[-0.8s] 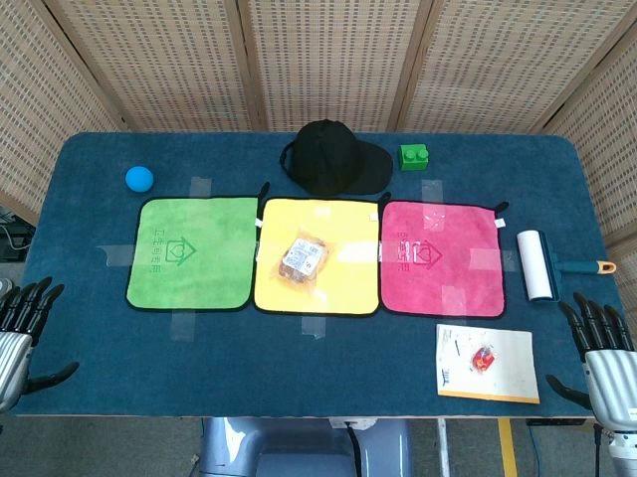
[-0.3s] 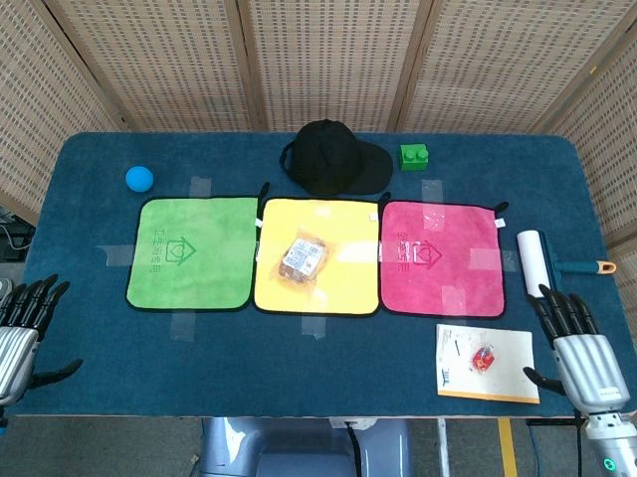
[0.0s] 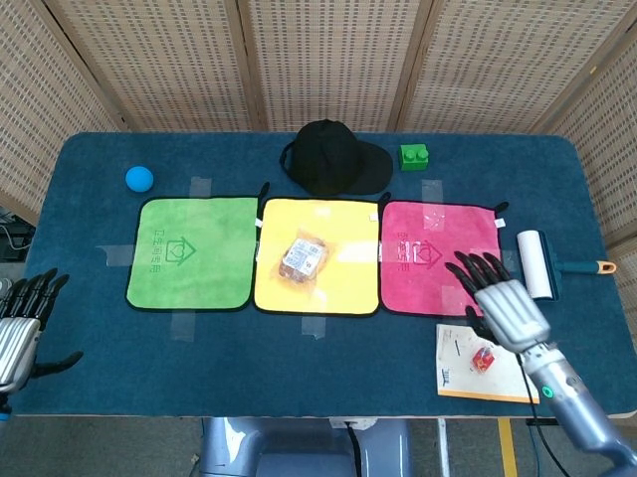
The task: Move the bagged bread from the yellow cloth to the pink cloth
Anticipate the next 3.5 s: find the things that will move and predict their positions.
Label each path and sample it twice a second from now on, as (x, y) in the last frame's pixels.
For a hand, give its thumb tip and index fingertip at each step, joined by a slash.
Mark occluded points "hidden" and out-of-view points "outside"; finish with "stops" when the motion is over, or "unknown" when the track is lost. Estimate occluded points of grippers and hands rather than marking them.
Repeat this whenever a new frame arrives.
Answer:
bagged bread: (303, 259) (303, 259) (305, 259) (322, 259) (356, 259) (400, 255) (425, 253) (430, 254)
left robot hand: (83, 353)/(69, 275) (81, 344)/(65, 266) (79, 340)/(61, 264) (79, 339)/(62, 264) (82, 343)/(66, 267) (87, 347)/(74, 271) (89, 352)/(78, 275) (89, 356)/(78, 278)
right robot hand: (468, 307)/(446, 264) (333, 274)/(308, 255) (295, 278)/(273, 265) (296, 279)/(276, 267) (334, 277)/(316, 266) (382, 277)/(365, 269) (412, 278)/(398, 267) (417, 279)/(401, 262)

